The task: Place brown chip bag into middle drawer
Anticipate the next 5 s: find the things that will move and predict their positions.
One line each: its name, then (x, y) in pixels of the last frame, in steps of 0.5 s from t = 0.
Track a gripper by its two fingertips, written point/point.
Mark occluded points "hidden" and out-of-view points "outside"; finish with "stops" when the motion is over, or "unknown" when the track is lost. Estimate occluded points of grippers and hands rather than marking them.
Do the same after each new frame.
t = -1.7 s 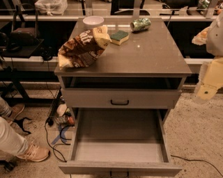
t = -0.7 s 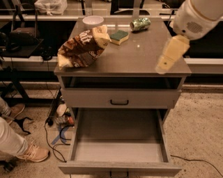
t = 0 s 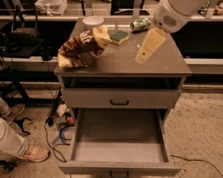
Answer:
brown chip bag: (84, 48) (84, 48) (84, 48) (84, 48) (84, 48) (84, 48) (86, 50) (93, 50) (100, 52) (108, 53) (114, 55)
yellow two-finger robot gripper: (139, 62)/(141, 54) (119, 50)/(120, 43) (104, 45)/(106, 38) (92, 44)/(96, 38) (79, 42)/(85, 37) (81, 46)/(87, 40) (87, 47)/(91, 43) (97, 47)/(99, 44) (105, 48)/(106, 45) (115, 49)/(115, 46) (121, 50)/(121, 46)

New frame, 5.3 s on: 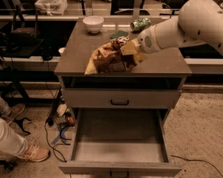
brown chip bag: (115, 57) (119, 74) (125, 87) (126, 98) (124, 107) (119, 123) (114, 133) (113, 134) (112, 132) (112, 137) (115, 139)
yellow two-finger robot gripper: (121, 52)/(122, 48) (126, 69)/(127, 66) (132, 83)/(132, 79) (133, 93)/(133, 88) (131, 103)/(132, 99) (126, 120)/(127, 117) (121, 131)/(122, 129) (120, 133)/(120, 130) (119, 131)/(120, 129) (116, 132)/(119, 128) (112, 133)/(116, 128)

